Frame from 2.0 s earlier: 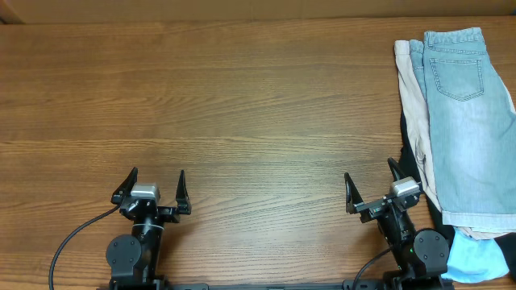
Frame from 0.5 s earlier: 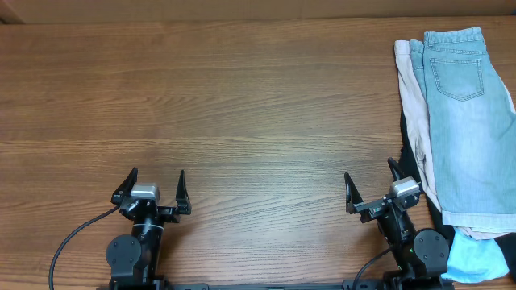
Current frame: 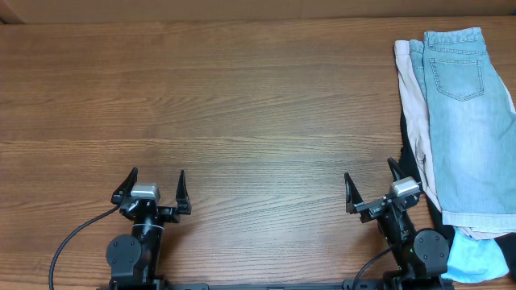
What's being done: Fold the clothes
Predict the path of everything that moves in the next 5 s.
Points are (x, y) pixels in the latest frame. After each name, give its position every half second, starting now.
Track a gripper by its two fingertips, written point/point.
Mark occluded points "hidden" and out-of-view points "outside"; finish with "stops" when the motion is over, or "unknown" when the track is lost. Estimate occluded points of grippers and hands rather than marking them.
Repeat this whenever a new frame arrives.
robot's left gripper: (137, 169)/(181, 171) (134, 169)/(179, 170) (129, 170)/(174, 170) (133, 167)/(177, 168) (127, 135)/(175, 138) (136, 99)/(180, 99) (154, 109)/(191, 107) stops
robot's right gripper: (345, 174)/(386, 159) (346, 174)/(387, 159) (343, 176)/(384, 160) (344, 177)/(383, 157) (354, 154)/(397, 135) (340, 114)/(380, 105) (351, 98)/(387, 94) (414, 111)/(451, 117) (426, 107)/(457, 116) (420, 110)/(449, 116) (432, 116)/(438, 117)

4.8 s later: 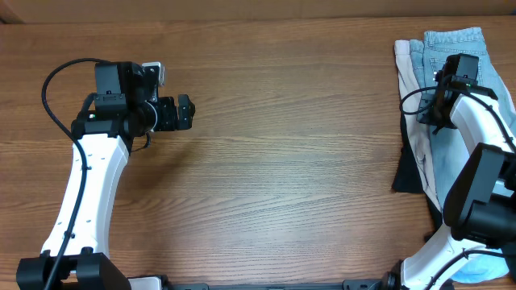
light blue denim shorts: (470, 133) (470, 133) (470, 133) (470, 133) (470, 133) (470, 133) (470, 133) (437, 133) (405, 132) (365, 144) (319, 164)
robot's left gripper: (155, 109)/(192, 108) (155, 108)/(192, 106) (155, 104)/(192, 103) (155, 107)/(192, 105) (155, 107)/(192, 105) (155, 107)/(192, 105) (155, 107)/(192, 105) (155, 101)/(191, 100) (142, 85)/(181, 83) (103, 86)/(143, 78) (125, 89)/(165, 86)
robot's right gripper: (428, 115)/(442, 118) (435, 117)/(435, 117) (433, 114)/(436, 115) (420, 117)/(434, 119) (430, 120)/(432, 121) (423, 113)/(446, 118) (435, 115)/(439, 116) (438, 111)/(438, 111) (389, 85)/(389, 85) (252, 120)/(252, 120) (248, 121)/(281, 111)

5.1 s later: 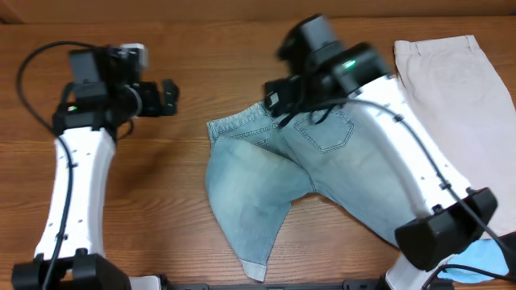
light blue denim shorts: (310, 168) (310, 168) (310, 168) (310, 168) (310, 168) (310, 167) (310, 167) (281, 151) (252, 135) (240, 129) (240, 129)
robot's left gripper: (139, 91)/(178, 91) (192, 120)/(221, 120) (198, 131)/(222, 128) (204, 128)/(223, 127) (204, 124)/(217, 124) (206, 126)/(218, 125) (214, 117)/(214, 116) (162, 46)/(172, 45) (108, 64)/(146, 55) (103, 58)/(143, 47) (104, 58)/(143, 48)
robot's right gripper: (266, 107)/(300, 101) (312, 88)/(343, 90) (317, 87)/(344, 89) (321, 87)/(344, 89) (323, 87)/(344, 89) (324, 87)/(345, 88) (324, 86)/(345, 87) (323, 81)/(344, 82) (292, 97)/(317, 96) (236, 136)/(255, 131) (240, 146)/(255, 142)

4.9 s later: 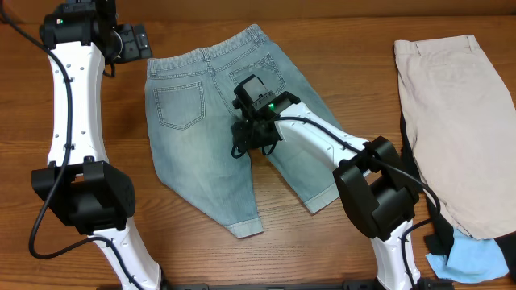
light blue denim shorts: (240, 129) (240, 129) (241, 128) (248, 126) (279, 118) (279, 118) (279, 118) (258, 123) (224, 132) stops
robot's left gripper: (104, 58)/(143, 48) (104, 61)/(144, 51) (107, 62)/(148, 52) (126, 59)/(167, 51) (150, 69)/(188, 64) (165, 78)/(194, 79) (178, 89)/(189, 89) (164, 103)/(164, 103) (94, 151)/(109, 143) (97, 113)/(118, 104) (50, 58)/(82, 46)
robot's right gripper: (235, 145)/(252, 140) (288, 136)/(302, 137) (319, 128)/(334, 128) (331, 116)/(345, 116) (368, 93)/(384, 98) (356, 63)/(380, 72) (333, 77)/(356, 83) (318, 86)/(341, 90) (310, 89)/(333, 93) (265, 125)/(290, 122) (235, 170)/(257, 160)

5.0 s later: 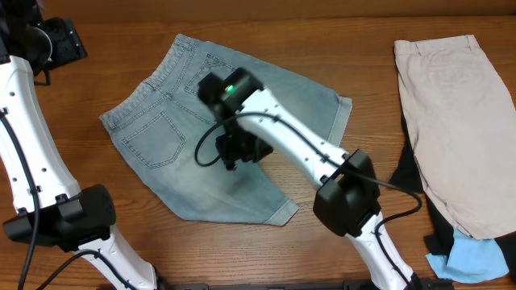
light blue denim shorts: (221, 133) (221, 133) (221, 133) (221, 133) (224, 128) (236, 126) (246, 126) (250, 126) (255, 127) stops
robot's left gripper: (50, 58)/(82, 46) (50, 57)/(83, 46) (49, 58)/(84, 45) (49, 57)/(84, 45) (49, 56)/(84, 44) (49, 56)/(85, 44) (49, 56)/(85, 44) (51, 55)/(86, 43) (74, 52)/(108, 42) (78, 55)/(112, 45) (78, 55)/(112, 45)
robot's right gripper: (235, 170)/(257, 160) (241, 190)/(269, 178) (265, 203)/(299, 197) (272, 214)/(297, 211) (291, 201)/(291, 201) (319, 168)/(319, 168) (317, 175)/(317, 175) (332, 135)/(333, 135) (319, 138)/(336, 143) (350, 144)/(367, 152) (330, 182)/(343, 186)

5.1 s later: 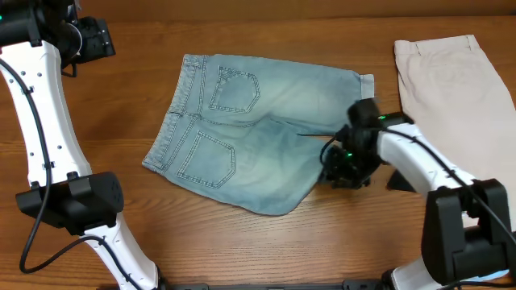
light blue denim shorts: (257, 127) (257, 126) (257, 125) (257, 124) (259, 126) (272, 130) (282, 135) stops
robot's left gripper: (78, 55)/(112, 45) (78, 55)/(112, 45) (78, 55)/(112, 45) (78, 56)/(112, 46) (78, 56)/(112, 46) (78, 57)/(113, 47) (81, 61)/(115, 51) (166, 75)/(195, 74) (206, 106)/(230, 109) (183, 110)/(218, 115) (172, 100)/(207, 103)
robot's right gripper: (320, 182)/(333, 185) (309, 163)/(321, 167) (311, 164)/(323, 167) (313, 164)/(328, 168) (322, 164)/(323, 165) (363, 179)/(365, 180) (375, 168)/(393, 176) (376, 131)/(398, 141) (373, 128)/(399, 139) (370, 125)/(396, 136) (345, 128)/(372, 136)

